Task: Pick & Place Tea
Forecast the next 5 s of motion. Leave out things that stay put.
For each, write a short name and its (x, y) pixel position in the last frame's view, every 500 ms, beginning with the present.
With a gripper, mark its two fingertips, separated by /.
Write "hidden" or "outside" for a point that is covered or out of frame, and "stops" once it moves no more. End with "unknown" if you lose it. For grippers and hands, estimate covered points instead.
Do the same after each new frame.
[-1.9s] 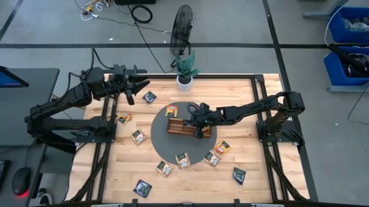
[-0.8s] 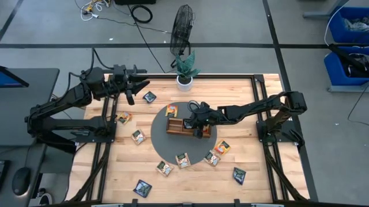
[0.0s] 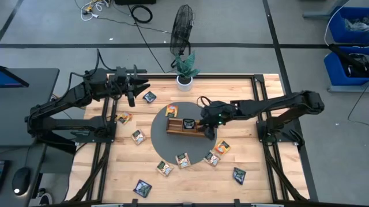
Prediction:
beige tea bag: (212, 158) (212, 158) (212, 158) (212, 158) (211, 158) (210, 158) (207, 158) (202, 155) (191, 147) (184, 131) (180, 108)
robot's right gripper: (197, 131)/(198, 126) (214, 155)/(214, 151) (218, 165)/(219, 163) (221, 158)/(224, 158) (219, 158)/(222, 158) (215, 160)/(218, 160) (216, 161)/(217, 161) (210, 157)/(210, 157) (199, 148)/(199, 148) (192, 131)/(192, 131) (188, 107)/(188, 107)

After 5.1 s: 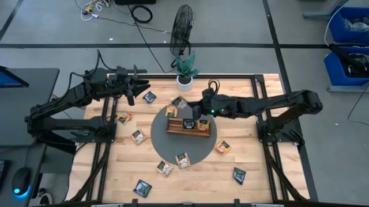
beige tea bag: (179, 103) (176, 90) (176, 90) (177, 90) (176, 94) (174, 101) (172, 110) (172, 114) (175, 120) stops
robot's left gripper: (149, 82)/(150, 85) (158, 87)/(159, 91) (167, 85)/(167, 90) (170, 89)/(171, 92) (170, 90)/(170, 90) (167, 99)/(167, 99) (169, 108)/(169, 109) (168, 115)/(168, 115) (172, 119)/(172, 119) stops
robot's right gripper: (188, 103)/(188, 103) (185, 90)/(185, 90) (185, 90)/(185, 90) (184, 90)/(184, 90) (185, 94)/(185, 93) (200, 95)/(203, 90) (202, 95)/(206, 89) stops

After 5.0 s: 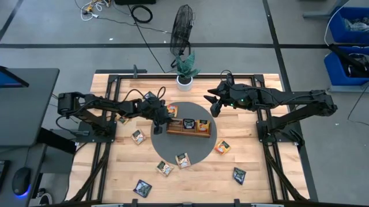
robot's left gripper: (173, 120)/(172, 122) (174, 115)/(174, 121) (177, 107)/(178, 114) (176, 109)/(177, 115) (178, 111)/(178, 115) (178, 118)/(178, 123) (178, 123)/(177, 128) (178, 123)/(177, 128) (179, 120)/(177, 125) stops
robot's right gripper: (204, 96)/(208, 91) (204, 96)/(208, 91) (204, 102)/(208, 97) (207, 123)/(209, 118) (212, 146)/(213, 141) (223, 162)/(225, 159) (233, 161)/(237, 160) (222, 158)/(226, 158) (218, 157)/(223, 157) (219, 154)/(223, 154) (216, 151)/(220, 152)

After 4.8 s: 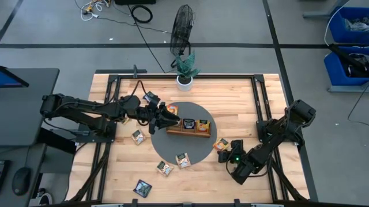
orange tea bag: (221, 145) (221, 145) (221, 145) (221, 145) (221, 145) (221, 145) (220, 145) (217, 145) (215, 145) (212, 137) (206, 128)
robot's left gripper: (179, 118)/(178, 122) (179, 118)/(178, 122) (179, 114)/(178, 118) (179, 109)/(179, 112) stops
robot's right gripper: (217, 152)/(222, 152) (222, 140)/(223, 139) (239, 123)/(239, 120) (236, 131)/(237, 131) (233, 142)/(235, 142) (229, 145)/(232, 146) (225, 143)/(228, 145) (224, 142)/(224, 142) (221, 142)/(221, 142) (217, 133)/(217, 133) (210, 123)/(210, 123)

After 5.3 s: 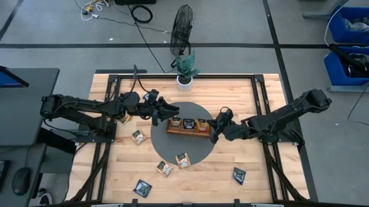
robot's right gripper: (207, 121)/(207, 121) (208, 121)/(208, 121) (207, 122)/(207, 122) (206, 124)/(208, 120) (206, 123)/(210, 118) (213, 140)/(214, 137) (226, 163)/(226, 159) (249, 181)/(249, 176) (244, 180)/(246, 178) (240, 186)/(244, 185) (237, 185)/(241, 183)

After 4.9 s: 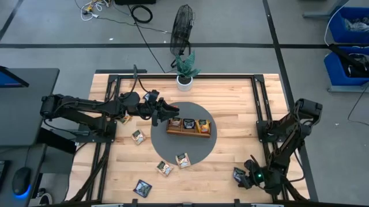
dark blue tea bag: (239, 175) (232, 171) (232, 166) (222, 156) (212, 146) (201, 129) (193, 118) (190, 116) (189, 116) (188, 115) (187, 110)
robot's left gripper: (179, 110)/(179, 113) (179, 110)/(179, 113) (179, 110)/(179, 113) (179, 110)/(179, 113) (179, 111)/(179, 113) (179, 111)/(179, 113) (181, 111)/(181, 112) (182, 109)/(183, 110) (186, 109)/(186, 111) (185, 110)/(185, 110) (184, 105)/(184, 105)
robot's right gripper: (238, 186)/(242, 184) (235, 178)/(238, 177) (233, 174)/(233, 174) (226, 170)/(226, 170) (215, 152)/(215, 152) (204, 135)/(204, 135) (197, 123)/(197, 123) (194, 121)/(194, 121) (193, 120)/(193, 120) (193, 119)/(193, 119) (197, 126)/(197, 125)

